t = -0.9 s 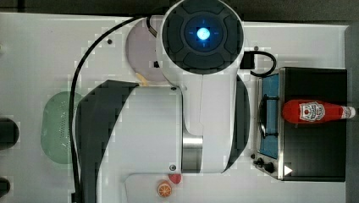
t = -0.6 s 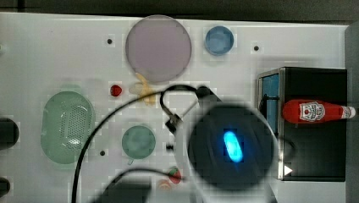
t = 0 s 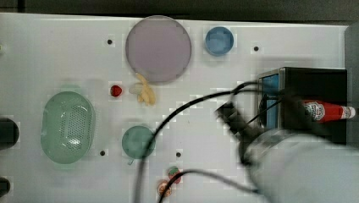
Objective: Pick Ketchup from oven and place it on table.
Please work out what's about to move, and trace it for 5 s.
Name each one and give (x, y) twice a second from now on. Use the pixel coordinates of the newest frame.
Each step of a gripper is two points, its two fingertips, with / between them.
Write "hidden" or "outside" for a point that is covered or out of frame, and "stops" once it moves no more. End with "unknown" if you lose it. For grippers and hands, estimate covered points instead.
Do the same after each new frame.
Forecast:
red ketchup bottle: (316, 112) (316, 112) (316, 112) (316, 112) (316, 112) (321, 112) (330, 113) (300, 99) hidden hidden hidden
gripper: (253, 155)/(227, 118) (304, 137)/(292, 101) (338, 140)/(333, 106) (324, 131)/(324, 102) (312, 128)/(312, 100) (316, 126)/(316, 105) (326, 127)/(324, 105) (305, 114)/(297, 89) (232, 88)/(214, 66) (182, 109)/(164, 96) (194, 121)/(181, 108)

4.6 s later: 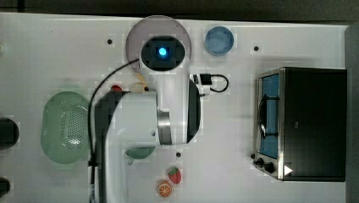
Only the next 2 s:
gripper: (182, 113)/(166, 101) (197, 125)/(184, 113) (202, 134)/(186, 118) (199, 126)/(181, 109) (219, 80)/(192, 51)

